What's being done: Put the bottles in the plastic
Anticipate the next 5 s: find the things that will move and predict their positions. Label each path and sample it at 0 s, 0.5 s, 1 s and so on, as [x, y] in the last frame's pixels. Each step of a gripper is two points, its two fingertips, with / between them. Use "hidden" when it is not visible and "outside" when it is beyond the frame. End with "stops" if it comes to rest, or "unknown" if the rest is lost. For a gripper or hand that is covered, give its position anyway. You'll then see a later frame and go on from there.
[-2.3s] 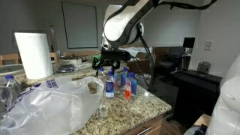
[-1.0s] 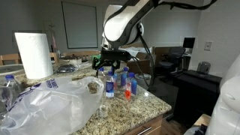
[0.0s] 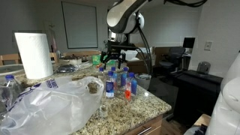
water bottle with dark blue label: [110, 85] [110, 85] [110, 85] [110, 85] [110, 84] [107, 79] [97, 76] [83, 79] hidden hidden hidden
gripper: [118, 69]/[105, 69] [113, 69]/[101, 68] [116, 72]/[104, 72] [116, 75]/[107, 75] [114, 75]/[110, 76] [111, 71]/[107, 71] [104, 65]/[99, 64] [94, 73]/[89, 70] [83, 82]/[79, 79] [75, 90]/[69, 88] [72, 99]/[63, 95]

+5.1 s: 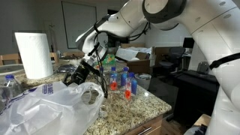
water bottle with red flower label: [130, 87] [130, 87] [130, 87] [134, 87] [151, 89] hidden hidden hidden hidden hidden hidden
gripper: [73, 98]/[63, 94] [78, 80]/[65, 73] [89, 66]/[77, 61] [103, 63]/[91, 62] [111, 64]/[99, 65] [106, 65]/[94, 66] [105, 68]/[99, 68] [102, 68]/[99, 68] [103, 68]/[99, 67] [106, 68]/[95, 68] [104, 69]/[95, 69]

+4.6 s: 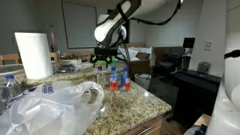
clear bottle with blue cap: [100, 78] [99, 76] [99, 75] [97, 73] [90, 79] [82, 85] [70, 92] [58, 108] [55, 118] [60, 118] [62, 118]
gripper: [106, 68]/[95, 68] [104, 69]/[95, 69] [102, 70]/[98, 70] [101, 63]/[96, 63] [92, 63]/[87, 61] [89, 75]/[84, 72] [82, 88]/[77, 84] [70, 94]/[65, 89] [73, 94]/[63, 83] [85, 82]/[75, 71] [99, 71]/[89, 63]

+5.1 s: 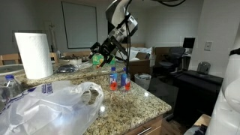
water bottle with red flower label: [113, 80] [113, 80] [113, 80] [113, 80] [113, 80] [112, 80] [111, 80] [104, 76] [96, 72] [81, 85] [65, 99]
gripper: [100, 67]/[90, 59] [107, 57]/[95, 52] [119, 59]/[108, 58] [120, 62]/[108, 62] [120, 66]/[108, 66] [116, 70]/[107, 70] [114, 71]/[109, 71] [111, 69]/[106, 68] [103, 63]/[98, 62] [96, 68]/[91, 65] [79, 87]/[75, 83]

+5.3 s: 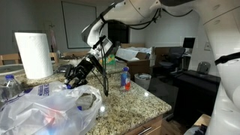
water bottle with red flower label: [56, 107] [41, 121] [41, 125] stops
gripper: [69, 92]/[64, 88] [66, 99]/[58, 94] [71, 92]/[58, 83] [82, 73]/[70, 67] [98, 58]/[87, 52] [118, 50]/[107, 46] [132, 54]/[121, 53] [137, 62]/[126, 63] [132, 64]/[120, 64] [130, 68]/[118, 67] [127, 71]/[119, 70]

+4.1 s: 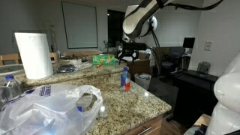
water bottle with red flower label: [125, 80] [125, 80] [125, 80] [125, 80] [125, 80] [125, 80] [125, 80] [125, 80] [124, 79] [121, 70] [107, 66]
gripper: [132, 64]/[120, 64] [129, 68]/[118, 67] [127, 71]/[120, 71] [126, 72]/[124, 72] [125, 73]/[124, 73] [130, 70]/[122, 70] [131, 67]/[122, 67] [128, 70]/[124, 70] [128, 70]/[124, 70] [126, 62]/[122, 61] [115, 55]/[110, 54]

